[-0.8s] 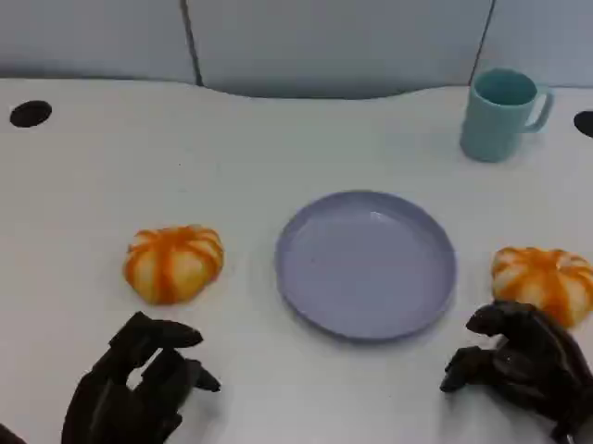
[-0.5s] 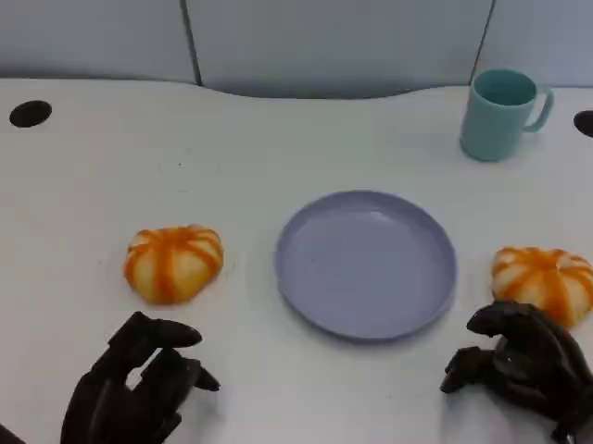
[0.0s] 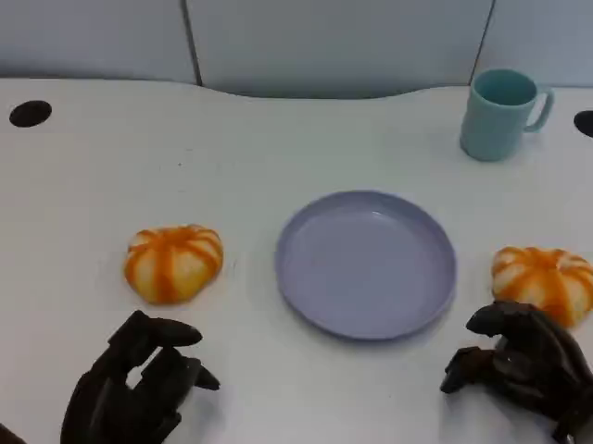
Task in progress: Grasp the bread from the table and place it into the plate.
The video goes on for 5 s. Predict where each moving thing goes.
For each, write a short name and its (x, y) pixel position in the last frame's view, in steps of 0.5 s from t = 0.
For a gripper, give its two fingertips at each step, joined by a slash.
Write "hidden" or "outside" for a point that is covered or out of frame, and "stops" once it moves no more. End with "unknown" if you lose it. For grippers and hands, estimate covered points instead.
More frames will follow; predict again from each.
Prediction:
orange striped bread bun: (173, 264) (173, 264) (173, 264) (173, 264) (173, 264) (174, 263) (179, 261) (186, 260) (201, 238) (221, 202) (280, 186)
left gripper: (184, 361)/(200, 337) (192, 370)/(200, 331) (198, 358)/(213, 267) (183, 337)/(205, 218) (165, 315)/(200, 208) (157, 298)/(196, 215) (158, 291)/(194, 223) (164, 289)/(198, 233) (178, 270)/(210, 216) (198, 239)/(228, 181) (253, 223)/(288, 165)
right gripper: (445, 388)/(468, 326) (442, 388)/(465, 327) (437, 390)/(459, 329) (434, 393)/(455, 330) (432, 395)/(453, 332) (431, 398)/(453, 335) (432, 403)/(453, 340) (433, 410)/(454, 346) (434, 413)/(455, 348) stops

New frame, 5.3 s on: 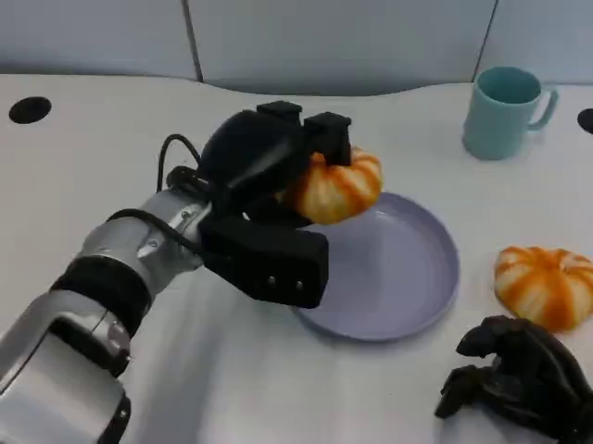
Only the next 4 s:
orange striped bread bun: (331, 185) (365, 219) (357, 251) (344, 275) stops
left gripper: (301, 220)/(340, 163) (333, 251)/(376, 198) (329, 270)/(377, 217) (335, 265)/(387, 187) (334, 255)/(362, 161) (247, 268)/(263, 191) (161, 291)/(179, 267) (173, 317)/(177, 304) (183, 338)/(176, 334)
right gripper: (439, 413)/(458, 351) (437, 417)/(455, 352) (435, 419)/(453, 354) (435, 420)/(452, 354) (435, 418)/(453, 353) (435, 416)/(453, 350) (436, 413)/(454, 348) (443, 407)/(464, 343) (449, 401)/(472, 339)

